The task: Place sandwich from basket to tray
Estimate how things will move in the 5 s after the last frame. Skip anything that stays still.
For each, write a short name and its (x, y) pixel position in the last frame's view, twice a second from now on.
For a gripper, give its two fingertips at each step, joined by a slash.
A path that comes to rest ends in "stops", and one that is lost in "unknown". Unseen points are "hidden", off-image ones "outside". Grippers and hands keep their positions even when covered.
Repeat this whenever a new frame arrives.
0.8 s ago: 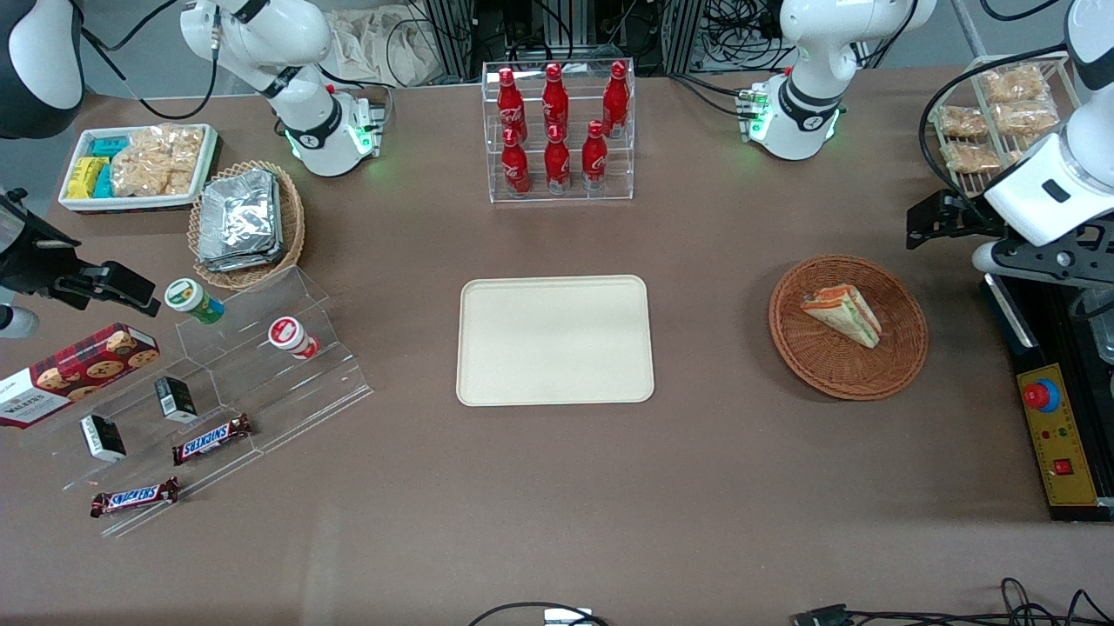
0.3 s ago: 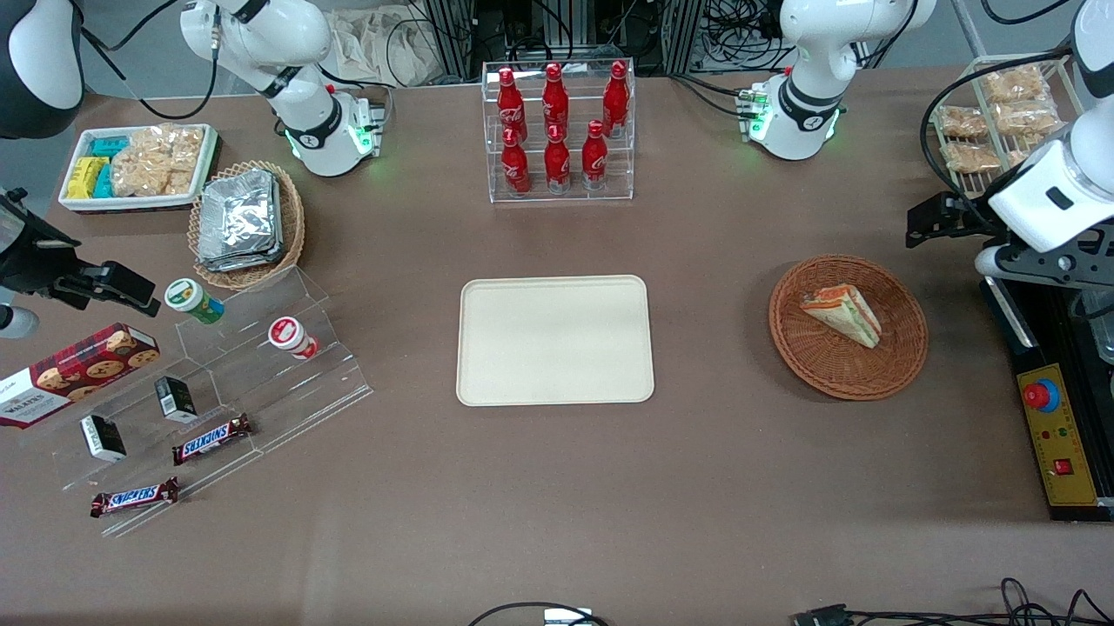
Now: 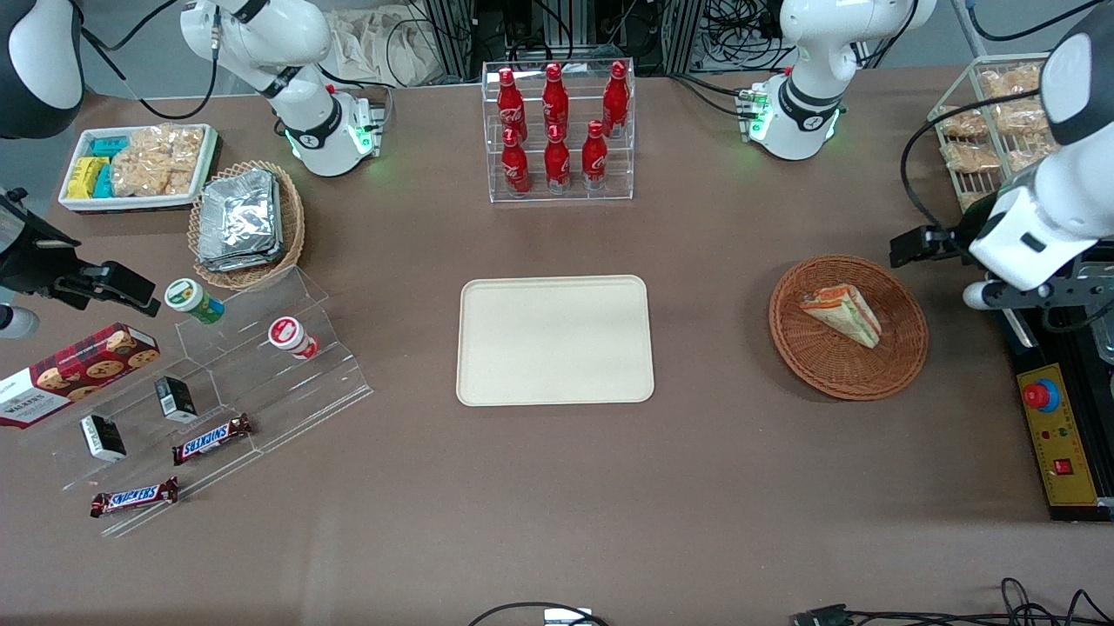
wrapped triangular sandwich: (844, 313) (844, 313) (844, 313) (844, 313) (844, 313) (844, 313) (847, 314) (856, 318) (869, 329) (829, 342) (749, 339)
gripper: (895, 261)/(961, 258) (881, 286)/(934, 271) (865, 293)/(910, 270) (857, 303)/(894, 274) (840, 312)/(874, 282) (828, 316)/(860, 286) (830, 313)/(851, 294) (851, 310)/(859, 304) (874, 317)/(882, 312) (822, 324)/(831, 321) (740, 311)/(750, 310)

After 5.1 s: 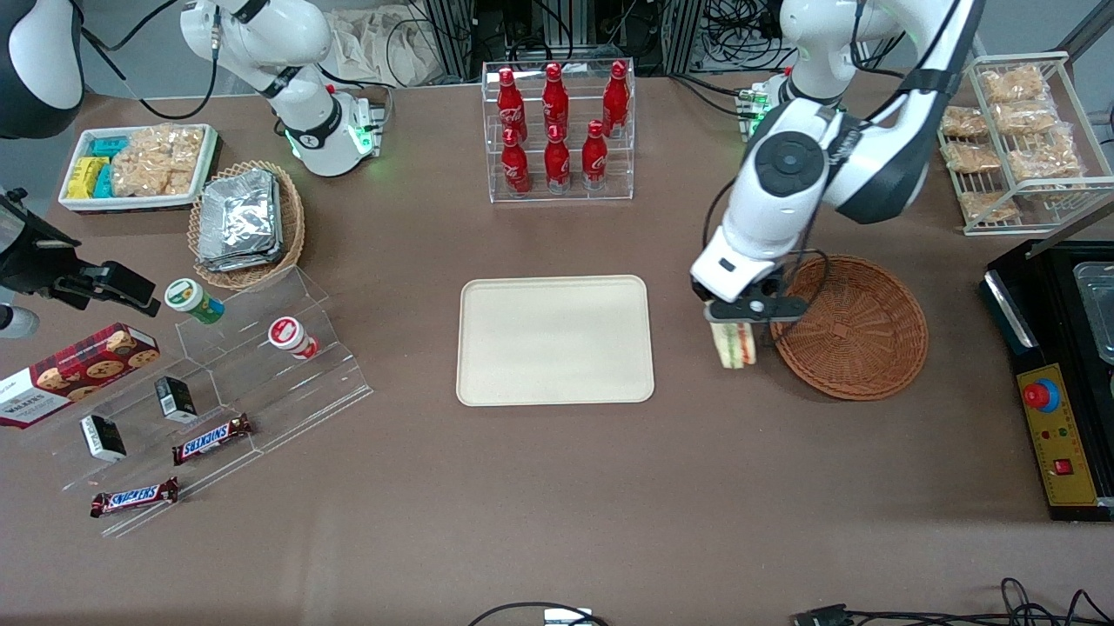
wrapped triangular sandwich: (733, 337) (677, 328) (637, 321) (622, 320) (606, 319) stops
gripper: (724, 306)/(735, 305) (659, 289)/(669, 290) (629, 296)/(639, 298) (601, 304)/(611, 306) (598, 300)/(609, 302) (586, 300)/(620, 305) (588, 326)/(636, 326) (636, 361)/(687, 348) (698, 373)/(749, 350) (747, 368)/(801, 345) (815, 331)/(874, 314)

